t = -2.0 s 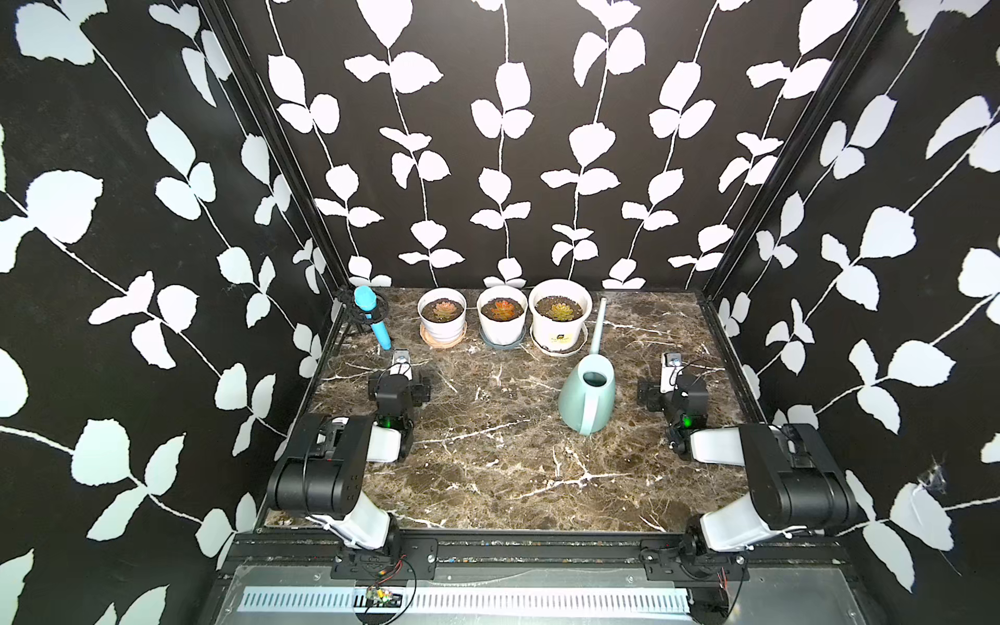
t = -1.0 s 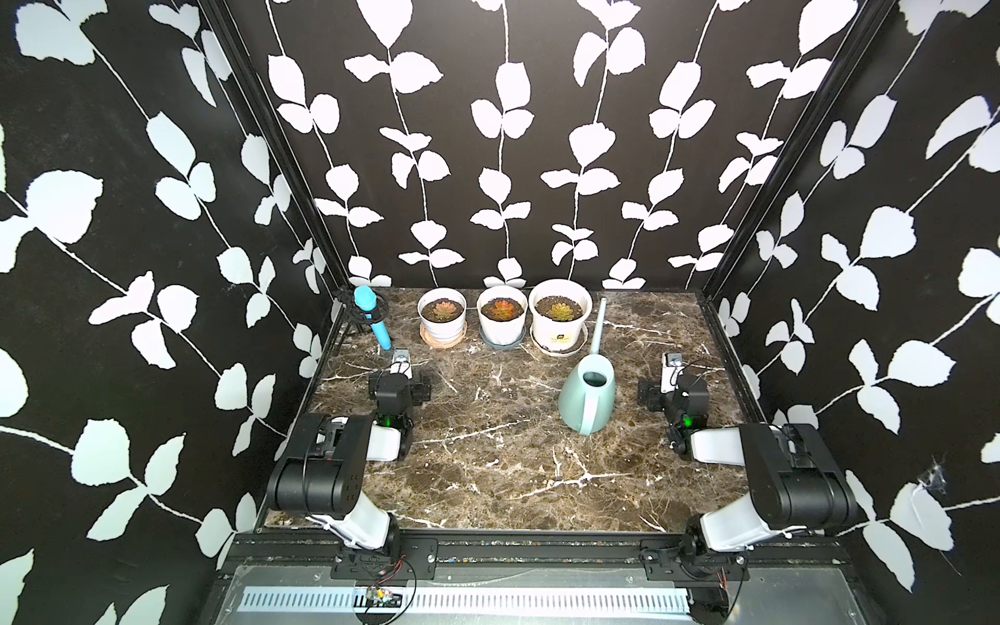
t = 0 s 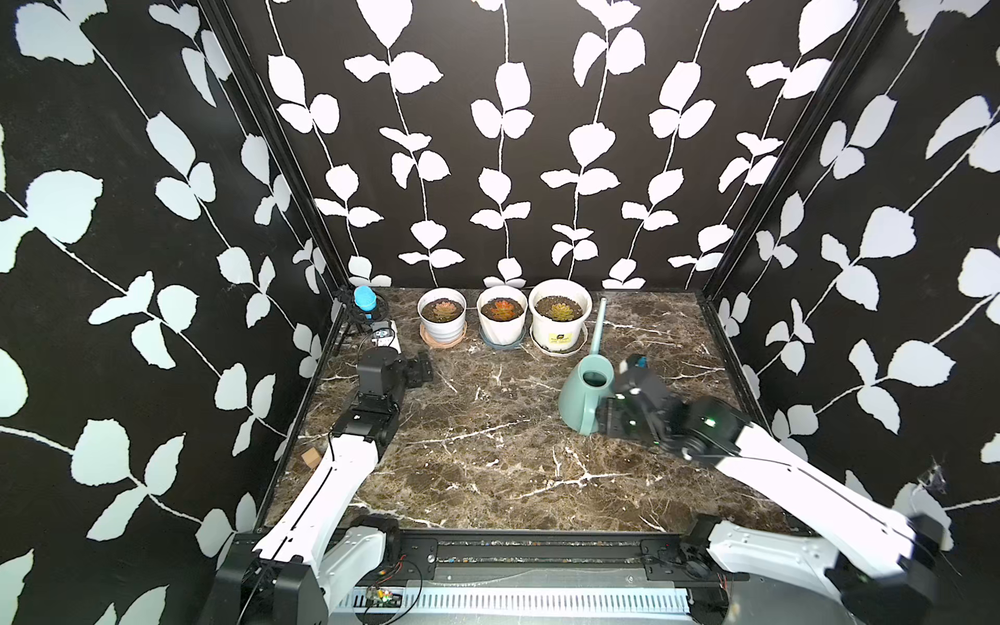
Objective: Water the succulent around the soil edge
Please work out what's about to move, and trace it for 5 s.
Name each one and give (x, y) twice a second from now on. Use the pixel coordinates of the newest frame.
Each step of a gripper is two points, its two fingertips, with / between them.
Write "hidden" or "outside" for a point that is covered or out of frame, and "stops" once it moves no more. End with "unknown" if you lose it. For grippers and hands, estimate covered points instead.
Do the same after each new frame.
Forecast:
mint green watering can: (589, 389) (589, 389) (589, 389) (589, 389) (589, 390) (590, 391) (594, 396) (605, 412) (609, 418) (607, 410) (606, 403)
right gripper: (602, 417)/(637, 417) (573, 409)/(609, 413) (572, 405)/(608, 409) (572, 403)/(606, 409) (578, 402)/(600, 407) (586, 404)/(596, 405) (590, 408)/(600, 410) (605, 420)/(615, 421) (618, 421)/(627, 419) (621, 416)/(630, 413) (625, 411)/(633, 406)

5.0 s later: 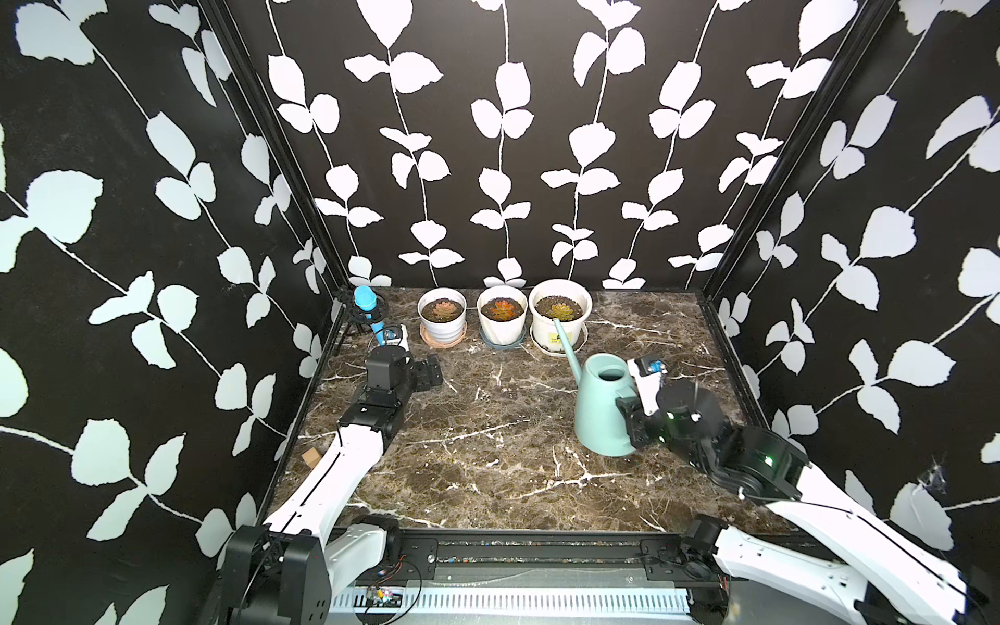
mint green watering can: (606, 403) (600, 387) (600, 378) (595, 367) (589, 358) (583, 353) (590, 343) (597, 337) (602, 334) (604, 335) (610, 341)
right gripper: (625, 411)/(633, 406) (614, 391)/(622, 386) (606, 375)/(616, 372) (601, 360)/(610, 357) (593, 347)/(602, 344) (588, 338)/(597, 335) (593, 328)/(602, 326) (602, 322)/(611, 320) (606, 319)/(616, 317) (609, 321)/(619, 320) (616, 327)/(625, 325)

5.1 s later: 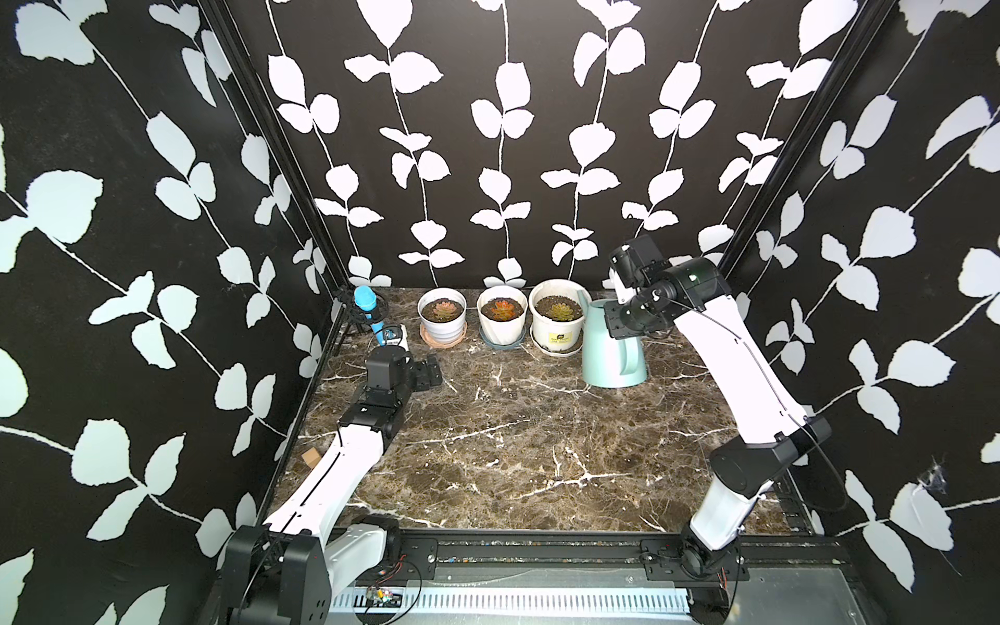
mint green watering can: (611, 342) (616, 348) (619, 355) (620, 361) (615, 366) (612, 369) (606, 375) (601, 378) (590, 369) (584, 366) (577, 362)
right gripper: (617, 328)/(627, 327) (622, 334)/(631, 333) (627, 342)/(637, 340) (630, 349)/(640, 347) (628, 354)/(637, 352) (625, 356)/(634, 355) (620, 362)/(630, 361) (615, 365)/(624, 364) (604, 356)/(613, 354) (597, 350)/(606, 348) (594, 354)/(603, 352)

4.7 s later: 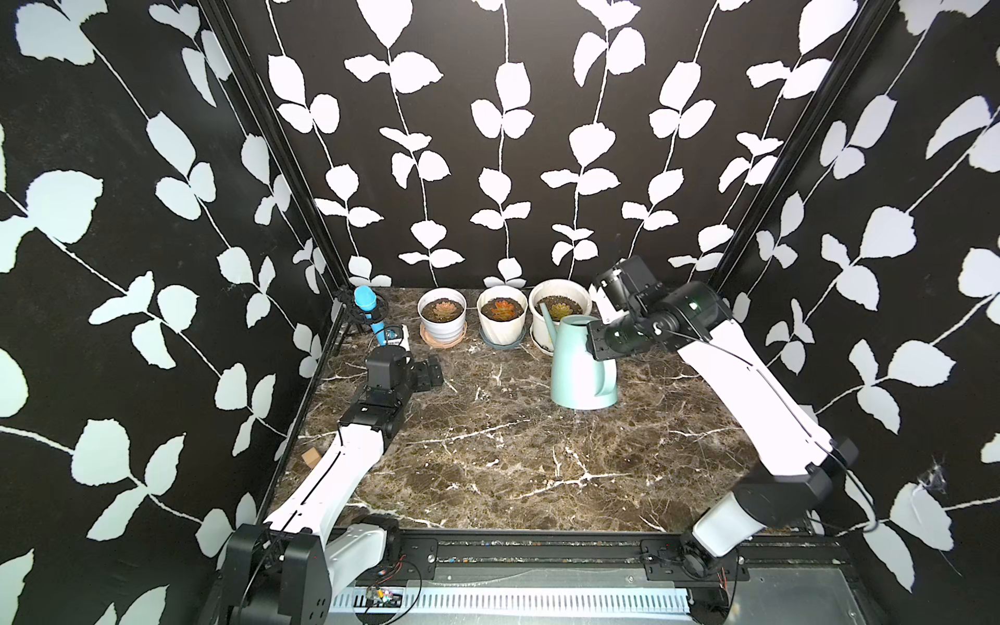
mint green watering can: (581, 361) (573, 363) (555, 372) (543, 372) (539, 364) (533, 359) (527, 353) (524, 352) stops
right gripper: (595, 348)/(605, 347) (593, 358)/(601, 355) (577, 369)/(585, 364) (562, 364)/(570, 360) (554, 354)/(563, 351) (546, 347)/(555, 344) (538, 340)/(548, 337) (535, 337)/(544, 333) (533, 337)/(542, 334) (534, 333)/(543, 330) (535, 329)/(544, 327)

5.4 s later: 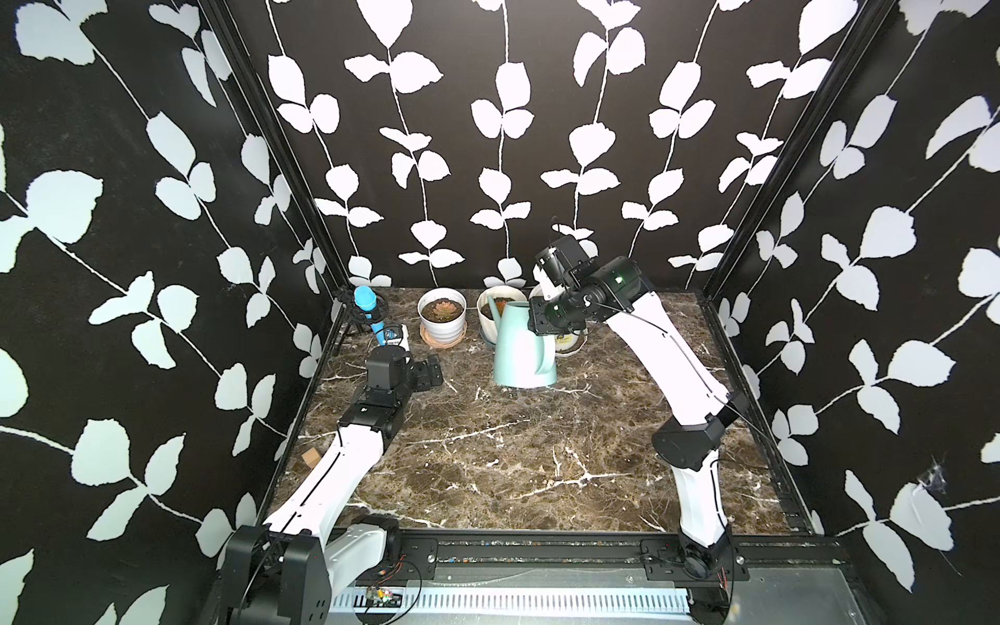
mint green watering can: (522, 344) (524, 339) (526, 333) (528, 333) (532, 335) (538, 335) (543, 340) (549, 347) (550, 352) (550, 358) (548, 364)
right gripper: (536, 325)/(545, 323) (538, 320)/(548, 319) (540, 314)/(549, 313) (542, 314)/(551, 313) (547, 317)/(556, 315) (553, 317)/(562, 315) (556, 320)/(565, 318) (561, 327)/(571, 325) (563, 332)/(573, 330) (565, 338)/(574, 337) (564, 346)/(573, 345)

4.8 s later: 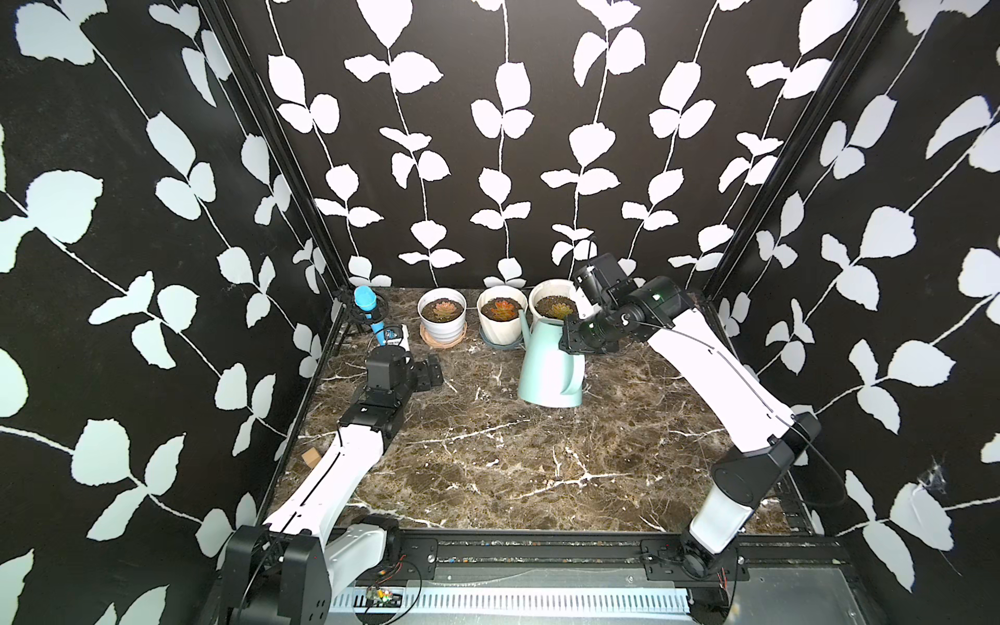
mint green watering can: (550, 362) (545, 367) (541, 372) (533, 369) (522, 364) (517, 361) (514, 361) (523, 381) (516, 381) (513, 382) (511, 391)
left gripper: (397, 366)/(434, 373) (397, 366)/(434, 373) (397, 366)/(434, 373) (397, 366)/(434, 373) (397, 366)/(434, 373) (397, 366)/(434, 373) (397, 366)/(434, 373) (395, 363)/(432, 369) (390, 356)/(428, 357) (385, 352)/(422, 351) (384, 352)/(420, 350)
right gripper: (566, 344)/(575, 342) (561, 350)/(570, 348) (556, 355)/(566, 353) (548, 352)/(558, 351) (537, 347)/(547, 345) (533, 344)/(542, 342) (531, 344)/(541, 342) (537, 379)/(547, 375) (526, 395)/(535, 392) (516, 398)/(525, 397) (511, 408)/(520, 406)

